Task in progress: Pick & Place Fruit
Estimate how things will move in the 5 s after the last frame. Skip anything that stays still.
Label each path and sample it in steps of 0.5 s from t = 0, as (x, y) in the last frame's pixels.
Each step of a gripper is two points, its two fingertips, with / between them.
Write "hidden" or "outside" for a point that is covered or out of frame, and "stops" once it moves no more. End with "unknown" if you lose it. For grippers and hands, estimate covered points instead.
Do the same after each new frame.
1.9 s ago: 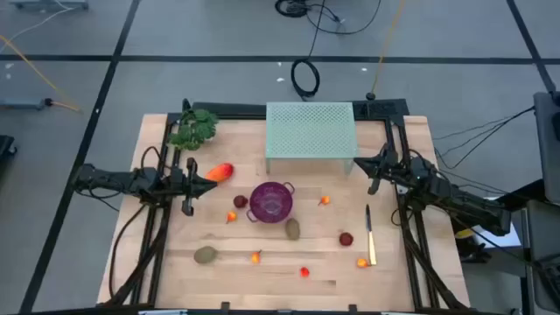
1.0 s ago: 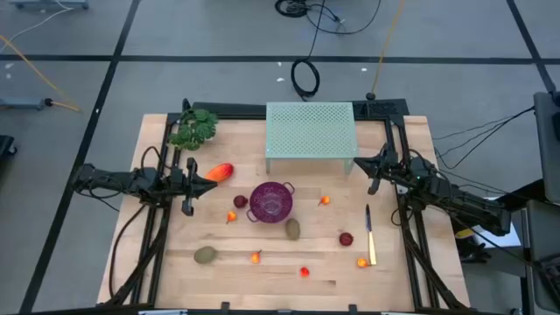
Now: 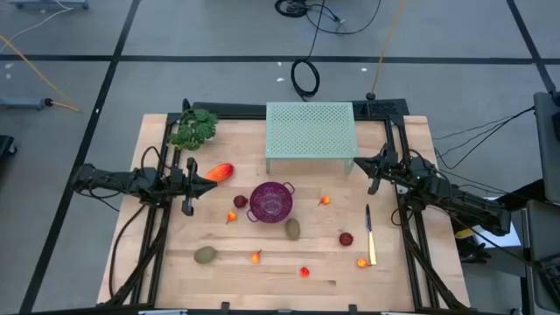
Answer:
robot's left gripper: (217, 184)/(217, 185) (217, 184)/(217, 185) (217, 181)/(217, 182) (214, 171)/(214, 173) (208, 162)/(208, 163) (231, 160)/(231, 162) (242, 162)/(242, 163) (247, 160)/(247, 161) (245, 156)/(246, 157) (253, 165)/(254, 165) (259, 186)/(260, 187)

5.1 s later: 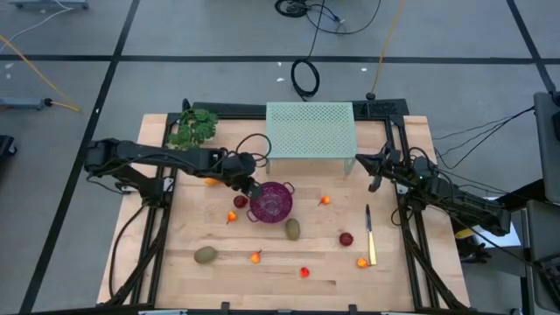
purple colander: (270, 202) (270, 202) (270, 202) (270, 202) (270, 202) (271, 202) (272, 203) (271, 205) (269, 191) (272, 163) (279, 143)
robot's left gripper: (255, 187)/(256, 188) (254, 186)/(255, 186) (250, 185)/(258, 189) (248, 188)/(260, 193) (249, 199)/(260, 203) (253, 199)/(261, 203) (255, 201)/(258, 202) (256, 198)/(256, 198) (255, 185)/(255, 185) (259, 153)/(259, 153) (259, 123)/(259, 123)

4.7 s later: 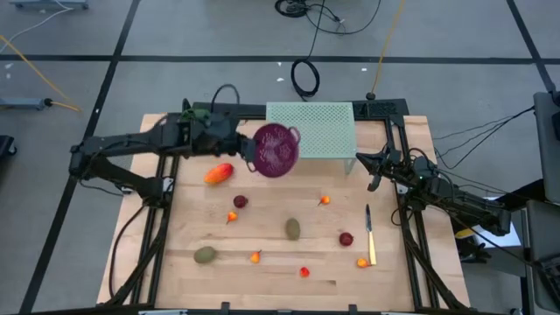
purple colander: (274, 151) (283, 138) (291, 125) (294, 115) (293, 121) (294, 123) stops
robot's left gripper: (259, 139)/(259, 139) (265, 115)/(265, 115) (277, 110)/(277, 110) (275, 105)/(275, 105) (274, 112)/(274, 112) (276, 117)/(276, 117) (276, 118)/(276, 118) (275, 117)/(275, 117) (275, 119)/(275, 119) (273, 118)/(276, 119) (268, 112)/(272, 113)

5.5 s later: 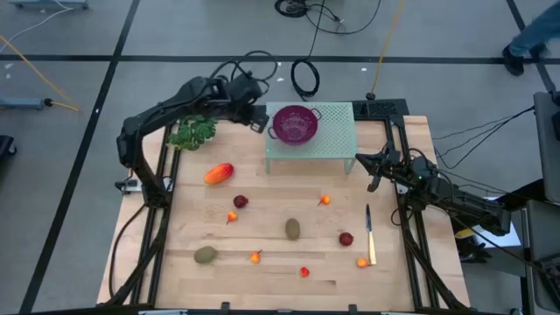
robot's left gripper: (249, 115)/(249, 115) (238, 138)/(239, 138) (241, 156)/(241, 156) (224, 169)/(224, 169) (212, 178)/(212, 178) (214, 177)/(214, 177) (209, 172)/(209, 172) (208, 174)/(208, 175) (206, 170)/(209, 174) (201, 164)/(213, 175) (200, 161)/(214, 175)

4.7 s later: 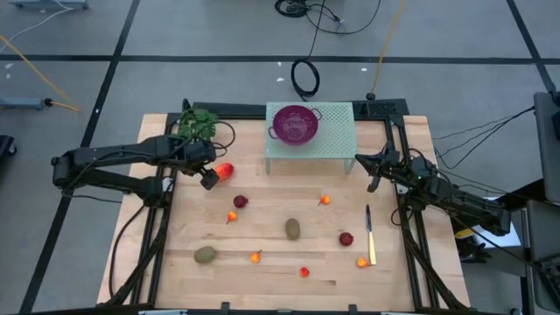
red-orange mango: (219, 173) (219, 173) (219, 173) (219, 173) (218, 173) (217, 173) (218, 175) (218, 174) (219, 172) (221, 167) (224, 157)
robot's left gripper: (201, 163)/(214, 176) (200, 163)/(214, 176) (205, 164)/(219, 177) (207, 160)/(222, 175) (211, 162)/(224, 177) (206, 165)/(219, 180) (209, 168)/(221, 183) (212, 170)/(223, 184) (214, 173)/(220, 181) (214, 171)/(220, 178) (221, 156)/(228, 163)

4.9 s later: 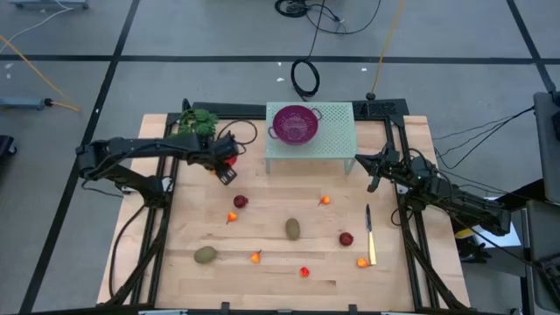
red-orange mango: (223, 164) (226, 132) (241, 112) (263, 115) (269, 130) (273, 127) (281, 122) (290, 114) (298, 107) (302, 111) (302, 116)
robot's left gripper: (219, 160)/(226, 168) (221, 130)/(229, 138) (232, 106)/(241, 114) (264, 115)/(268, 125) (274, 131)/(271, 142) (277, 127)/(276, 139) (286, 123)/(290, 132) (285, 109)/(292, 118) (299, 105)/(306, 115) (295, 110)/(302, 120) (293, 115)/(300, 125)

